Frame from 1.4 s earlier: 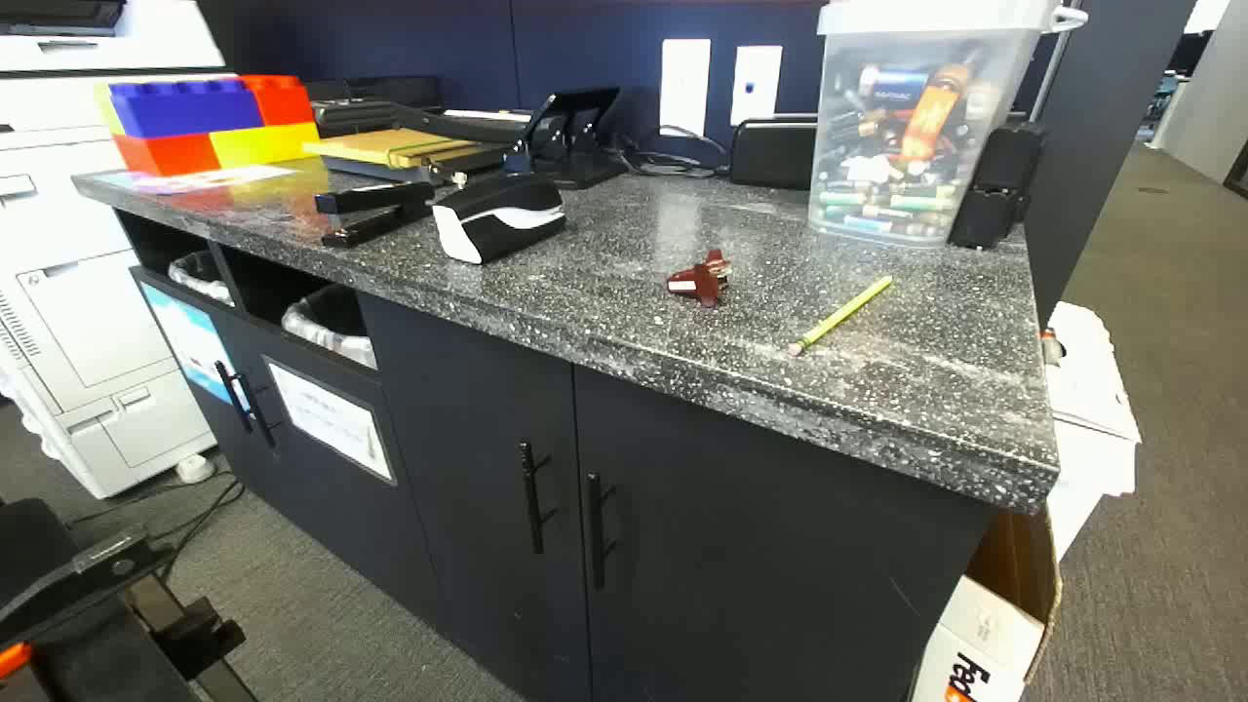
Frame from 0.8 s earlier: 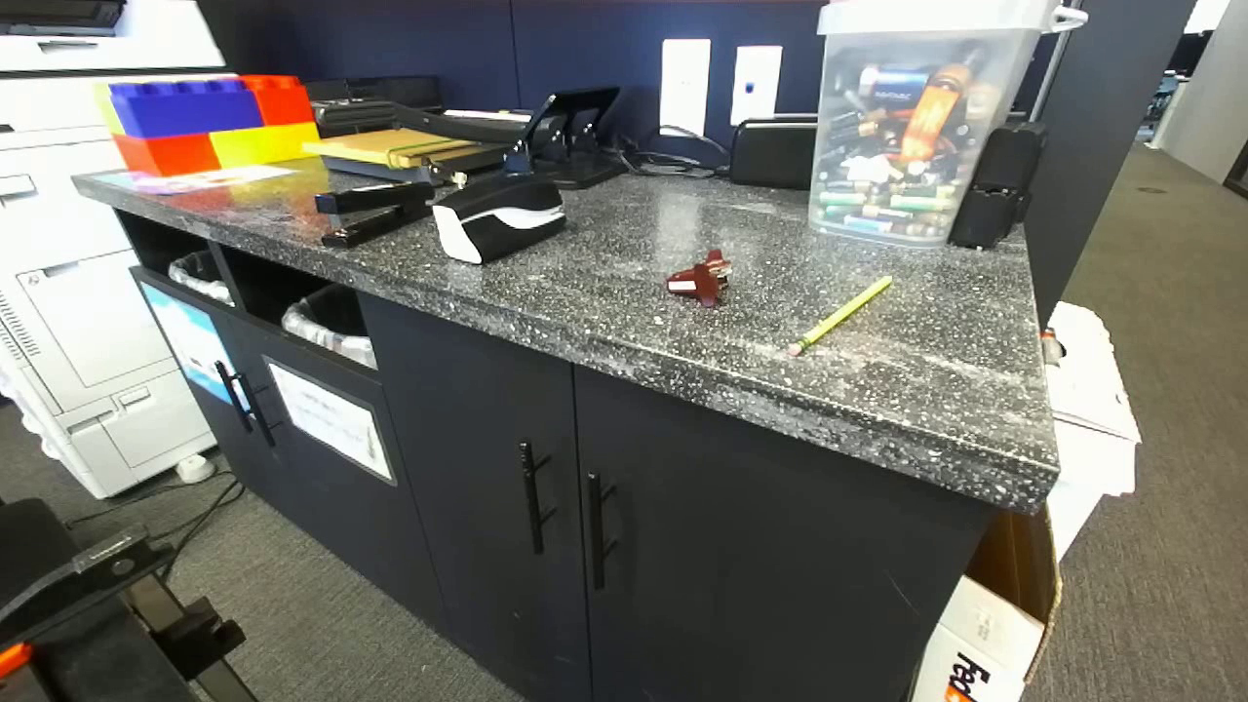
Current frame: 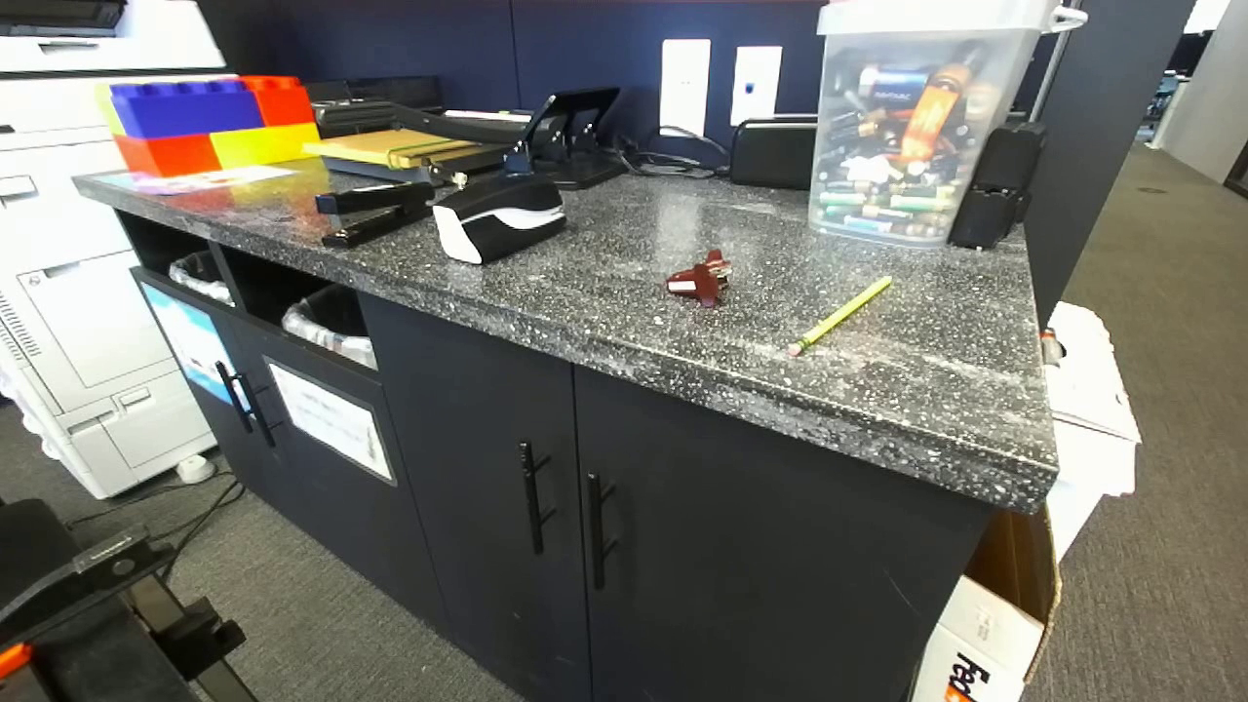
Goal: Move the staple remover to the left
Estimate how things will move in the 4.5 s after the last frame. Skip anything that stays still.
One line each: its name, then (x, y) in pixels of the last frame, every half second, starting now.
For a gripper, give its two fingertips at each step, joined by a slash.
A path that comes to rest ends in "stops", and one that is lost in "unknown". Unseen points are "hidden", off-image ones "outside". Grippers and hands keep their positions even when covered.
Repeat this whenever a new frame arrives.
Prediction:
red staple remover: (700, 279) (700, 279) (700, 279) (700, 279) (700, 279) (686, 278) (661, 275) (637, 273) (581, 258) (580, 255)
gripper: outside outside outside (620, 154)/(607, 129) (683, 264)/(673, 232) (711, 291)/(704, 263) (715, 284)/(713, 274) (665, 282)/(657, 276) (584, 257)/(573, 253) (612, 259)/(597, 254)

